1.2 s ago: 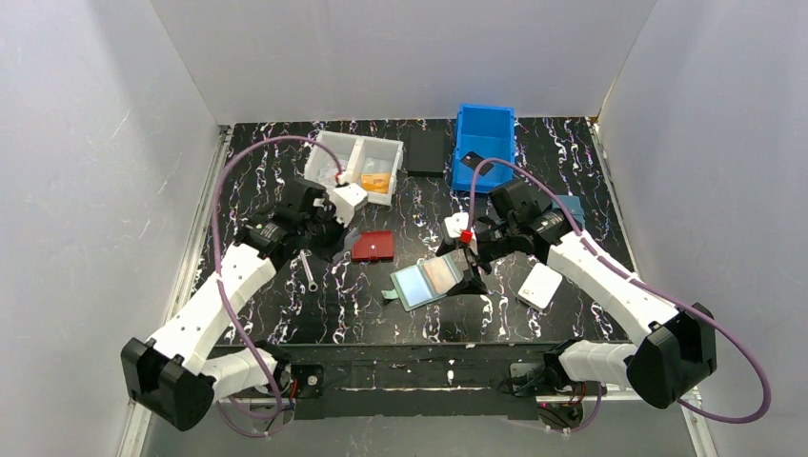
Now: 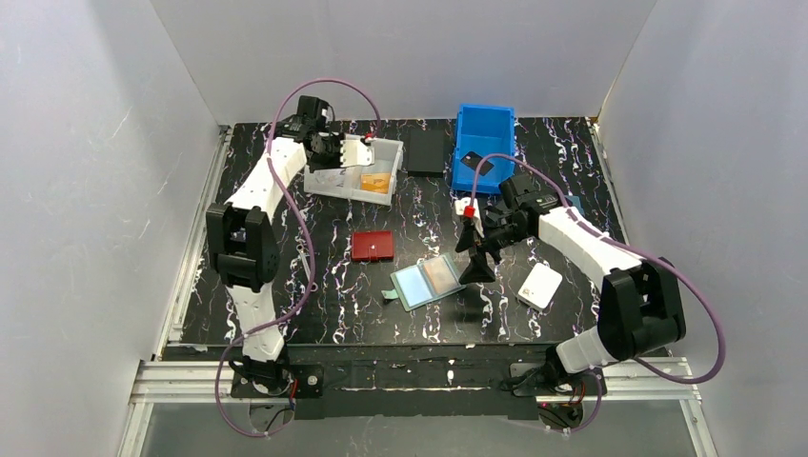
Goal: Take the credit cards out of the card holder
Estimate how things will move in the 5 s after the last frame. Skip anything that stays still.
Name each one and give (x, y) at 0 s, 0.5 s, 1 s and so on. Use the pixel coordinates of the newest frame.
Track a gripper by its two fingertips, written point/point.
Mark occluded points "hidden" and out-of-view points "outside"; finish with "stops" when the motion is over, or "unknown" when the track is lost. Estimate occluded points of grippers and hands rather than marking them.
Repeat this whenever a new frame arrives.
robot's left gripper: (328, 162)/(328, 163) (324, 167)/(324, 168) (328, 176)/(328, 177) (329, 178)/(329, 181) (330, 173)/(331, 176) (323, 148)/(331, 160) (300, 159)/(333, 157) (360, 262)/(378, 250) (380, 291)/(401, 281) (396, 293)/(417, 284) (402, 296)/(423, 287)
robot's right gripper: (458, 281)/(455, 252) (460, 284)/(456, 256) (460, 284)/(456, 257) (460, 285)/(456, 258) (460, 285)/(456, 259) (460, 285)/(456, 258) (465, 277)/(463, 250) (460, 267)/(463, 244) (450, 268)/(457, 259) (447, 258)/(451, 256) (442, 267)/(448, 265)

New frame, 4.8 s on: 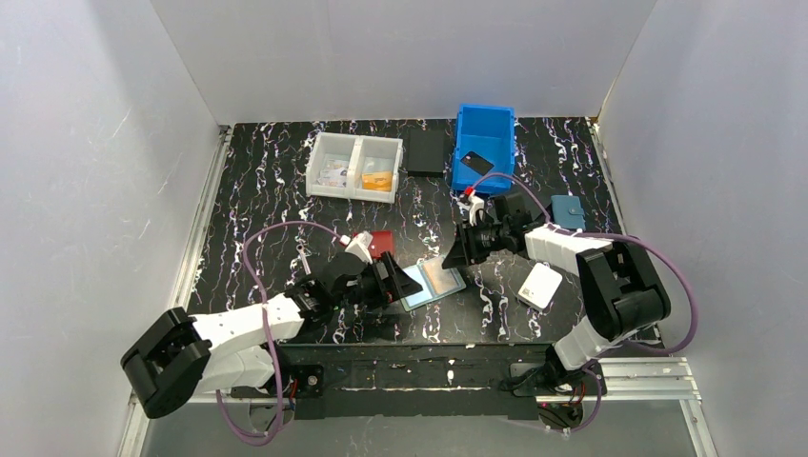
robot's left gripper: (400, 295)/(421, 287) (403, 298)/(424, 289) (405, 299)/(426, 290) (405, 301)/(426, 292) (405, 302)/(426, 294) (404, 300)/(425, 293) (400, 300)/(420, 294) (396, 297)/(415, 290) (395, 297)/(414, 289) (376, 285)/(401, 278) (306, 235)/(334, 220)
robot's right gripper: (442, 265)/(447, 263) (443, 270)/(449, 268) (441, 269)/(448, 267) (437, 270)/(442, 268) (430, 270)/(434, 270) (412, 287)/(415, 286) (412, 284)/(414, 282) (430, 276)/(432, 272) (441, 268)/(443, 262) (468, 247)/(477, 234) (539, 184)/(572, 177)

